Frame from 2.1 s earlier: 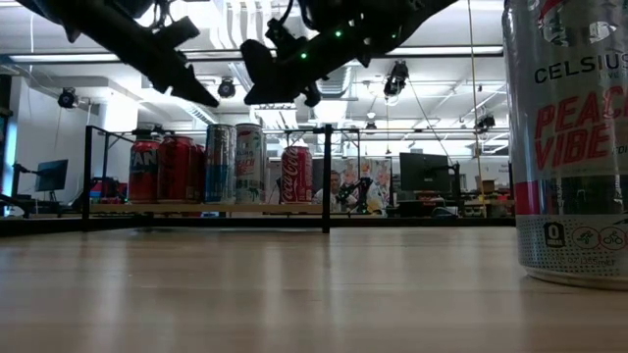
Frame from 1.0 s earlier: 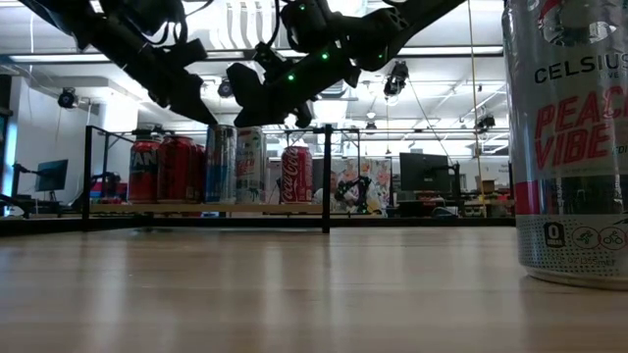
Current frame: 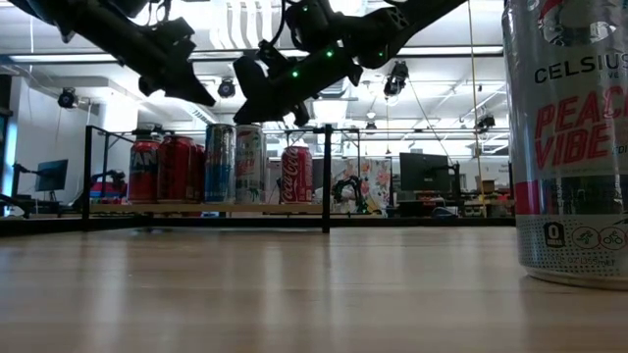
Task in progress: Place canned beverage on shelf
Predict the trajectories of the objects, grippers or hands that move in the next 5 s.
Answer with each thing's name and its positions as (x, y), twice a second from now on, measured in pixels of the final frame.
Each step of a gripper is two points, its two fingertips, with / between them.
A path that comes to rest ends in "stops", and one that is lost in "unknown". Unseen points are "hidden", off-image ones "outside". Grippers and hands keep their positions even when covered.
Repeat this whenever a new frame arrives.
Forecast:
robot's left gripper: (214, 107)/(214, 107) (212, 114)/(212, 114) (212, 124)/(212, 124) (213, 127)/(213, 127) (214, 115)/(214, 115) (212, 139)/(212, 139) (215, 153)/(215, 153) (209, 150)/(209, 150) (215, 94)/(215, 94) (215, 121)/(215, 121) (214, 120)/(214, 120)
robot's right gripper: (237, 120)/(237, 120) (238, 132)/(238, 132) (234, 139)/(234, 139) (238, 137)/(238, 137) (242, 137)/(242, 137) (256, 129)/(256, 129) stops

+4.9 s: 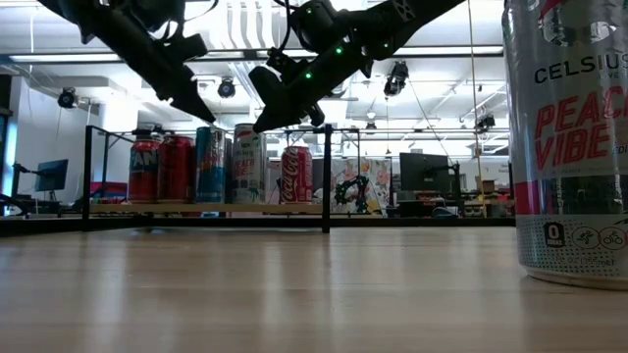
robot's left gripper: (213, 124)/(213, 124) (213, 93)/(213, 93) (215, 117)/(215, 117) (215, 112)/(215, 112) (218, 89)/(218, 89) (233, 51)/(233, 51) (246, 7)/(246, 7) outside outside outside outside
robot's right gripper: (256, 130)/(256, 130) (257, 129)/(257, 129) (266, 113)/(266, 113) (287, 108)/(287, 108) (324, 96)/(324, 96) (339, 88)/(339, 88) (361, 73)/(362, 73) (421, 42)/(421, 42) (534, 11)/(534, 11) outside outside

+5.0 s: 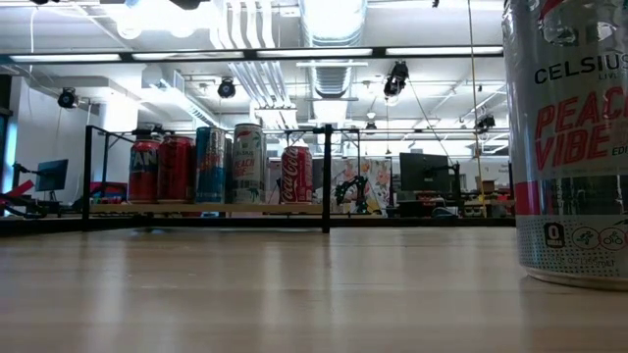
white Celsius Peach Vibe can: (571, 139) (571, 139) (571, 139) (571, 139) (571, 139) (571, 139) (571, 139) (571, 139) (555, 127) (391, 61) (322, 54)
robot's right gripper: outside outside outside outside outside outside/(547, 30) outside/(550, 105) outside/(526, 94) (574, 16)/(513, 69) outside outside/(321, 11)

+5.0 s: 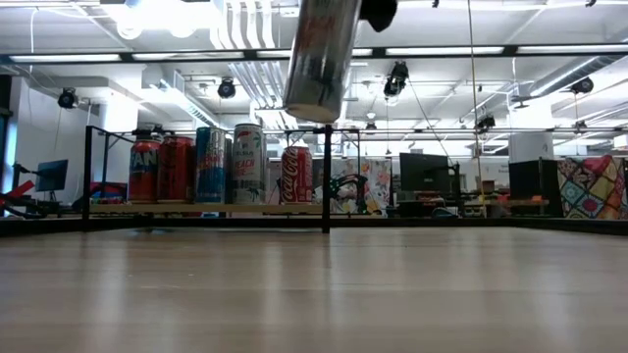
white Celsius Peach Vibe can: (322, 54) (289, 76) (267, 98) (263, 124) (260, 151) (258, 156) stops
robot's right gripper: outside/(321, 11) (285, 35)/(286, 52) (261, 68)/(264, 80) (252, 114)/(258, 122) (248, 123)/(258, 133) (247, 133)/(257, 142) stops

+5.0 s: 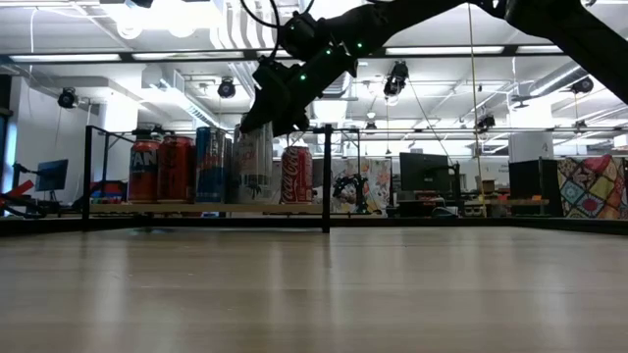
white Celsius Peach Vibe can: (256, 158) (256, 158) (256, 158) (256, 158) (255, 158) (253, 159) (251, 159) (249, 159) (246, 159) stops
robot's right gripper: (244, 130)/(257, 140) (243, 109)/(256, 120) (243, 72)/(255, 86) (256, 98)/(256, 99) (266, 119)/(266, 119) (271, 131)/(271, 131) (283, 145)/(283, 145) (271, 145)/(271, 145) (266, 143)/(266, 143) (267, 143)/(267, 143) (262, 141)/(262, 141)

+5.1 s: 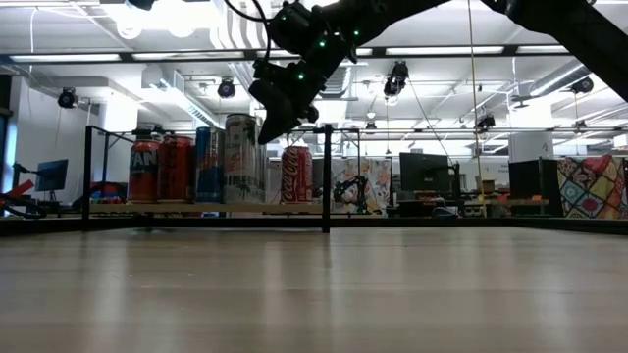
robot's right gripper: (262, 142)/(263, 142) (270, 140)/(270, 140) (287, 103)/(287, 103) (314, 80)/(314, 80) (337, 85)/(337, 85) (342, 107)/(342, 107) (363, 100)/(363, 100) (369, 93)/(369, 93) (378, 84)/(378, 84) (392, 71)/(392, 71) (392, 72)/(392, 72)

